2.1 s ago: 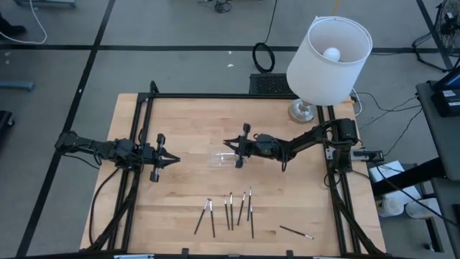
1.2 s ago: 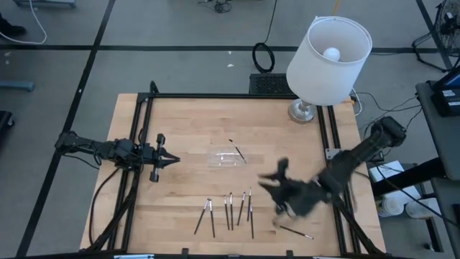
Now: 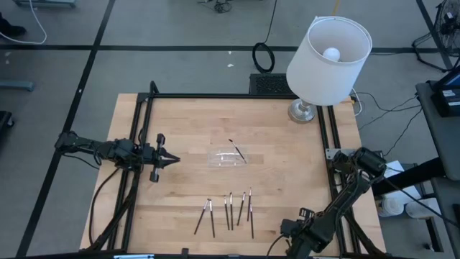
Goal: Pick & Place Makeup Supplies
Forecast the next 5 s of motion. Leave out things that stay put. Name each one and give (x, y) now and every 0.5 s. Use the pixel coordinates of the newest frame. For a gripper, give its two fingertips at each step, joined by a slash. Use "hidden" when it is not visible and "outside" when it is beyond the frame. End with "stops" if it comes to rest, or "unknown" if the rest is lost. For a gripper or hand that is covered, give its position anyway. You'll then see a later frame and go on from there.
thin black makeup brush: hidden hidden (290, 227) hidden (277, 196) (277, 190) stops
robot's right gripper: (299, 238)/(300, 233) (300, 228)/(300, 225) (293, 213)/(293, 212) (279, 199)/(279, 199) (276, 193)/(276, 193) (286, 195)/(286, 195) (294, 189)/(296, 180) (293, 186)/(295, 179) (294, 186)/(295, 178) (294, 191)/(294, 184) (293, 191)/(293, 183)

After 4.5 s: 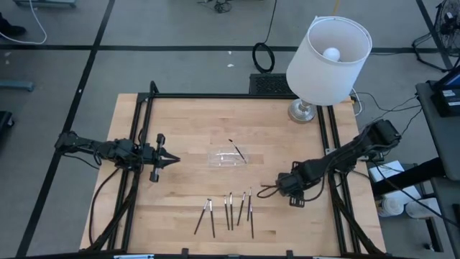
thin black makeup brush: (279, 187) (279, 187) (279, 186) (276, 185) (270, 180) (267, 169) (264, 151) (284, 155) (310, 165) (312, 171) (312, 171)
robot's right gripper: (294, 191)/(294, 184) (293, 191)/(293, 183) (293, 187)/(293, 186) (290, 185)/(290, 185) (282, 181)/(282, 181) (276, 168)/(276, 168) (267, 149)/(267, 149) (252, 140)/(252, 140) (267, 141)/(267, 141) (294, 156)/(294, 156) (303, 162)/(306, 156)

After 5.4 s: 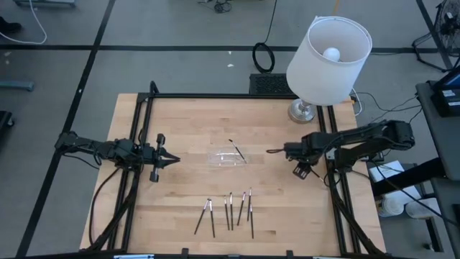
thin black makeup brush: (312, 171) (310, 171) (298, 174) (282, 181) hidden hidden hidden (262, 175) stops
robot's right gripper: (307, 167)/(310, 161) (304, 170)/(305, 169) (294, 173)/(294, 173) (273, 182)/(273, 182) (264, 179)/(264, 179) (256, 162)/(256, 162) (276, 175)/(276, 175) (278, 175)/(277, 170) (278, 180)/(278, 174) (275, 180)/(275, 175) (274, 179)/(273, 175)

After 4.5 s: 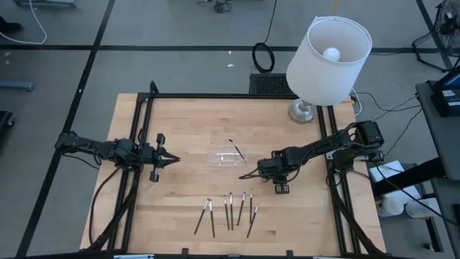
thin black makeup brush: (262, 175) (262, 175) (262, 174) (262, 171) (256, 162) (244, 153) (236, 149) (230, 146) stops
robot's right gripper: (275, 180)/(275, 175) (274, 179)/(273, 175) (274, 178)/(274, 176) (281, 173)/(281, 173) (272, 160)/(272, 160) (269, 137)/(269, 137) (251, 128)/(251, 128) (245, 134)/(245, 134) (244, 139)/(244, 139) (240, 143)/(240, 143) (240, 143)/(238, 143)

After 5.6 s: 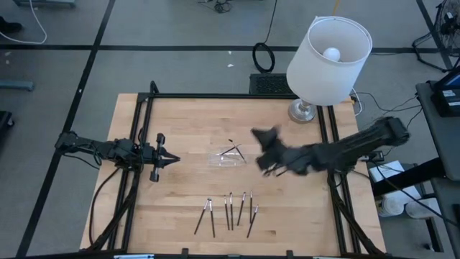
robot's left gripper: (180, 158)/(180, 160) (180, 158)/(180, 160) (180, 158)/(180, 160) (180, 158)/(180, 160) (176, 156)/(176, 158) (180, 166)/(179, 168) (186, 165)/(186, 166) (195, 167)/(195, 168) (205, 176)/(205, 178) (214, 189)/(214, 190) (227, 190)/(227, 191)
robot's right gripper: (254, 130)/(254, 128) (260, 159)/(259, 156) (271, 158)/(270, 154) (273, 158)/(273, 155) (272, 156)/(272, 152) (271, 151)/(271, 148) (271, 151)/(271, 148) (271, 144)/(271, 140) (271, 138)/(272, 134) stops

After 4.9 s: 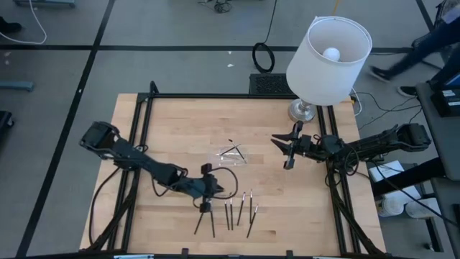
robot's left gripper: (224, 189)/(224, 191) (228, 192)/(228, 194) (222, 197)/(222, 198) (213, 202)/(213, 204) (211, 204)/(211, 206) (212, 203)/(212, 204) (213, 201)/(213, 202) (209, 206)/(209, 207) (210, 202)/(211, 203) (208, 207)/(208, 208) (202, 218)/(203, 220)
robot's right gripper: (271, 138)/(272, 134) (271, 138)/(272, 134) (272, 137)/(273, 133) (272, 137)/(273, 133) (272, 137)/(273, 133) (272, 137)/(273, 134) (271, 137)/(272, 134) (272, 137)/(272, 134) (275, 133)/(276, 130) (283, 132)/(284, 129) (282, 133)/(283, 130)

